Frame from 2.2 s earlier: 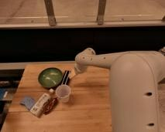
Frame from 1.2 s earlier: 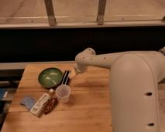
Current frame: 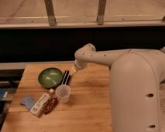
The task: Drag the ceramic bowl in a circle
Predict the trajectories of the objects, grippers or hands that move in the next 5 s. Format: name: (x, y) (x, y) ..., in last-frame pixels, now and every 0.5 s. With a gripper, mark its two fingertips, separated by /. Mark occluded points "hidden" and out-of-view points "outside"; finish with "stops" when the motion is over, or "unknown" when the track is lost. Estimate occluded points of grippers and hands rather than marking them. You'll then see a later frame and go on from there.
green ceramic bowl: (51, 78) (51, 78) (51, 78) (51, 78) (51, 78) (51, 78) (51, 78) (48, 80) (51, 82) (57, 80) (62, 78)
black box with white stripes: (66, 78) (67, 78) (67, 78) (67, 78) (67, 78) (67, 78) (67, 78) (67, 78) (68, 78) (72, 78) (76, 76)
robot's right gripper: (71, 75)/(83, 68) (63, 69)/(75, 61) (59, 69)/(70, 60) (57, 72)/(67, 63) (54, 74)/(64, 66) (53, 77)/(62, 69) (54, 78)/(62, 71) (55, 76)/(59, 74) (59, 75)/(60, 75) (66, 74)/(67, 73) (72, 72)/(72, 71)

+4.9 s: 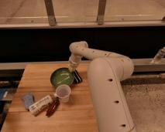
green ceramic bowl: (62, 78) (59, 76) (53, 78) (56, 82) (64, 82) (64, 80) (57, 79) (60, 81) (64, 77) (59, 75) (54, 77)
clear plastic cup: (63, 93) (63, 93) (63, 93) (65, 95) (67, 97) stops
red-brown snack packet: (53, 107) (53, 107) (53, 107) (54, 108) (56, 110) stops
robot's right gripper: (71, 72)/(71, 72) (68, 69)/(68, 69) (60, 70)/(60, 69) (63, 74)/(64, 73) (73, 75)/(74, 74) (71, 70)/(72, 70) (62, 71)/(63, 70) (66, 74)/(66, 73) (71, 69)/(72, 68) (65, 65)/(66, 65) (57, 68)/(58, 67)

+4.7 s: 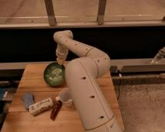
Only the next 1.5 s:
green ceramic bowl: (55, 74) (54, 79) (61, 79) (58, 78)
robot's right gripper: (61, 65)/(61, 65) (59, 69)/(59, 69) (66, 70)/(68, 69) (61, 72)/(68, 65)

